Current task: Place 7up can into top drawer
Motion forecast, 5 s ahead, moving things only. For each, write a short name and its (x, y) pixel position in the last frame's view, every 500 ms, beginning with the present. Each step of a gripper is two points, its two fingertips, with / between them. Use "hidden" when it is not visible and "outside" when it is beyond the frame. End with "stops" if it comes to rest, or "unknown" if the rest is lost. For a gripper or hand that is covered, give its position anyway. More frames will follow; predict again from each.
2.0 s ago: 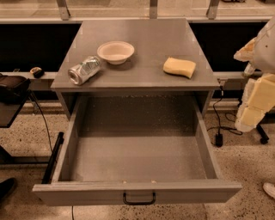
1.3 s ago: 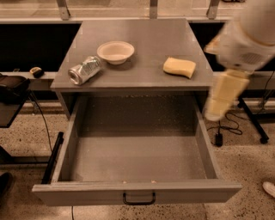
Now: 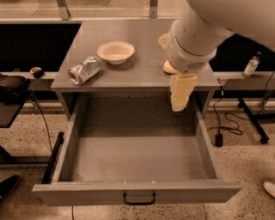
robot gripper: (159, 40)/(177, 110) (136, 18)/(158, 88) (137, 11)/(161, 82) (119, 23)/(152, 82) (104, 32)/(145, 81) (95, 38)/(141, 79) (90, 38)/(138, 73) (86, 37)/(135, 65) (84, 42)/(133, 64) (84, 49)/(131, 67) (78, 53)/(125, 67)

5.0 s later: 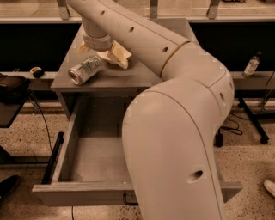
silver and green 7up can: (85, 70) (85, 70) (85, 69) (86, 68) (93, 59) (123, 67) (144, 90) (144, 90) (142, 94) (152, 109) (162, 124)
robot gripper: (78, 53)/(125, 67) (70, 59)/(112, 72) (69, 62)/(105, 74) (72, 65)/(100, 75) (80, 54)/(104, 70) (111, 61)/(133, 80) (133, 85)/(152, 101) (135, 84)/(153, 100) (133, 87)/(150, 104) (142, 101)/(160, 120) (152, 115)/(169, 135)

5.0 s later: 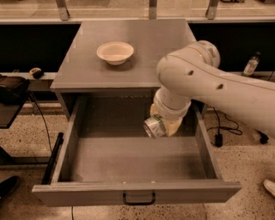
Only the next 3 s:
silver and green 7up can: (162, 124) (159, 130) (153, 134) (144, 147) (142, 152) (142, 153) (144, 153)
robot gripper: (152, 115)/(169, 135) (150, 121)/(167, 143) (144, 126)/(160, 147) (137, 138)/(152, 158) (134, 142)/(149, 163) (133, 142)/(150, 164) (128, 129)/(161, 170)

